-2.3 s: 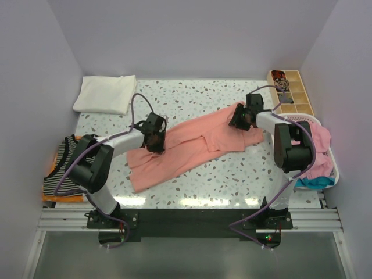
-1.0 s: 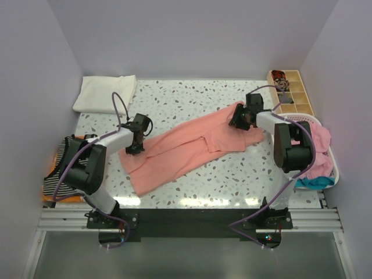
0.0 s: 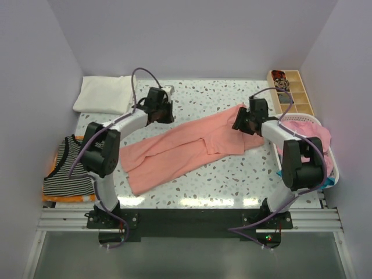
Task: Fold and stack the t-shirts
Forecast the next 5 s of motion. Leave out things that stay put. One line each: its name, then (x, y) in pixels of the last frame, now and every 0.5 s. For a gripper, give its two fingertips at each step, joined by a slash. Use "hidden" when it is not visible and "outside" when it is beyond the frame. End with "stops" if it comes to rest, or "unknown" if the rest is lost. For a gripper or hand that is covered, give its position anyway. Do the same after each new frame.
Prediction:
robot's left gripper: (174, 121)/(174, 121) (186, 135)/(186, 135) (180, 153)/(180, 153) (186, 129)/(186, 129) (197, 112)/(197, 112) (197, 114)/(197, 114) (194, 105)/(196, 106) (180, 91)/(188, 95) (179, 86)/(183, 88) (181, 118)/(182, 119) (179, 102)/(181, 104)
robot's right gripper: (233, 127)/(241, 130) (232, 134)/(241, 137) (206, 107)/(214, 109) (202, 103)/(210, 104) (200, 131)/(208, 130) (182, 170)/(189, 167) (186, 186)/(195, 183) (204, 179)/(213, 175) (214, 147)/(226, 145) (221, 132)/(234, 131) (218, 146)/(230, 145)

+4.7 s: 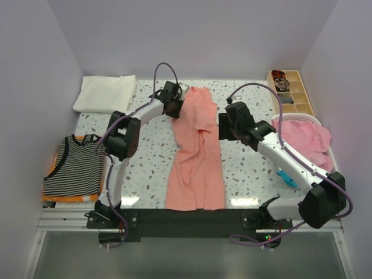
robot's left gripper: (177, 116)/(179, 116) (179, 99)/(183, 101) (176, 90)/(184, 94) (170, 89)/(184, 93) (167, 112)/(180, 116) (159, 165)/(172, 166) (162, 200)/(176, 201) (164, 198)/(177, 198) (170, 199)/(172, 199) (166, 202)/(166, 202) (167, 201)/(172, 201)
robot's right gripper: (220, 134)/(233, 133) (218, 147)/(230, 146) (214, 148)/(225, 147) (210, 148)/(221, 147) (231, 142)/(242, 143) (223, 169)/(233, 170) (225, 185)/(235, 187) (222, 194)/(231, 196) (223, 194)/(225, 195) (226, 195)/(228, 195) (220, 195)/(227, 197)

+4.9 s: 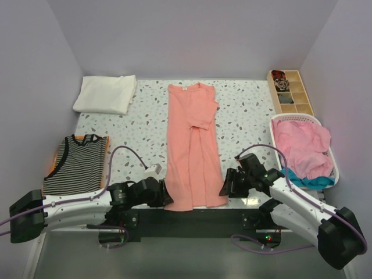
salmon pink t-shirt: (194, 148) (194, 148) (193, 138) (192, 130) (192, 127) (192, 125) stops
robot's left gripper: (166, 201)/(172, 201) (171, 201)/(171, 201) (170, 183)/(170, 183) (168, 158)/(168, 158) (172, 145)/(172, 145) (163, 132)/(177, 132) (168, 129)/(182, 131) (171, 147)/(182, 150) (172, 149)/(183, 150) (175, 135)/(187, 136) (165, 131)/(179, 132)
robot's right gripper: (220, 194)/(228, 196) (220, 195)/(220, 195) (214, 174)/(214, 174) (211, 154)/(211, 154) (213, 143)/(213, 143) (209, 132)/(216, 133) (203, 130)/(212, 130) (195, 142)/(203, 142) (196, 144)/(204, 145) (197, 139)/(205, 139) (205, 134)/(214, 134)

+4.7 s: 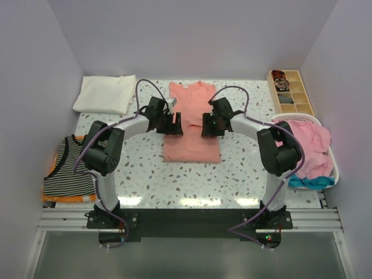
robot's left gripper: (170, 132)/(182, 134) (158, 129)/(173, 131) (155, 158)/(168, 159) (160, 159)/(169, 160) (166, 161)/(170, 161) (169, 158)/(169, 158) (166, 158)/(166, 158) (159, 158)/(174, 161) (163, 152)/(177, 154) (171, 155)/(176, 156) (172, 158)/(172, 158)
robot's right gripper: (203, 135)/(212, 135) (208, 132)/(218, 132) (216, 142)/(225, 142) (215, 155)/(224, 155) (217, 154)/(224, 155) (218, 155)/(219, 155) (223, 154)/(224, 154) (222, 151)/(229, 152) (216, 156)/(223, 158) (212, 156)/(217, 158) (213, 158)/(213, 158)

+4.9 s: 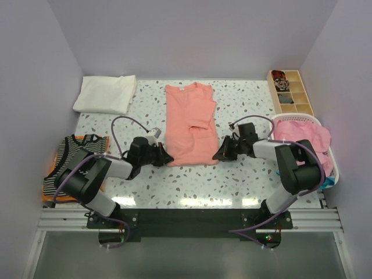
salmon pink t-shirt: (191, 126) (193, 129) (195, 132) (195, 122) (195, 115) (195, 106) (193, 104) (193, 104) (193, 111) (191, 121) (191, 140)
robot's left gripper: (173, 158)/(173, 158) (172, 164)/(172, 164) (177, 158)/(177, 158) (180, 135)/(180, 135) (179, 109)/(179, 109) (172, 98)/(179, 97) (153, 87)/(166, 84) (164, 104)/(176, 102) (164, 106)/(177, 105) (171, 112)/(179, 112) (172, 147)/(182, 147)
robot's right gripper: (213, 158)/(213, 158) (217, 164)/(217, 164) (219, 162)/(219, 162) (215, 132)/(215, 132) (211, 107)/(211, 107) (205, 88)/(210, 90) (223, 77)/(229, 80) (217, 96)/(223, 100) (209, 104)/(215, 107) (204, 117)/(205, 118) (204, 155)/(208, 156)

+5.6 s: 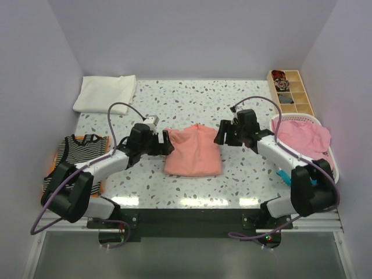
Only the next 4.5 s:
salmon pink t-shirt: (193, 151) (193, 151) (193, 151) (193, 151) (192, 149) (188, 142) stops
robot's left gripper: (157, 147)/(173, 148) (161, 134)/(177, 136) (165, 136)/(180, 138) (171, 133)/(179, 134) (173, 130)/(174, 130) (162, 128)/(163, 128) (150, 134)/(161, 132) (162, 119)/(172, 120) (176, 136)/(183, 137) (159, 131)/(169, 132)
robot's right gripper: (215, 141)/(226, 142) (213, 133)/(223, 134) (212, 134)/(218, 135) (212, 135)/(214, 135) (212, 130)/(212, 130) (207, 117)/(208, 117) (204, 112)/(210, 113) (201, 110)/(207, 110) (194, 127)/(199, 128) (194, 126)/(200, 126)

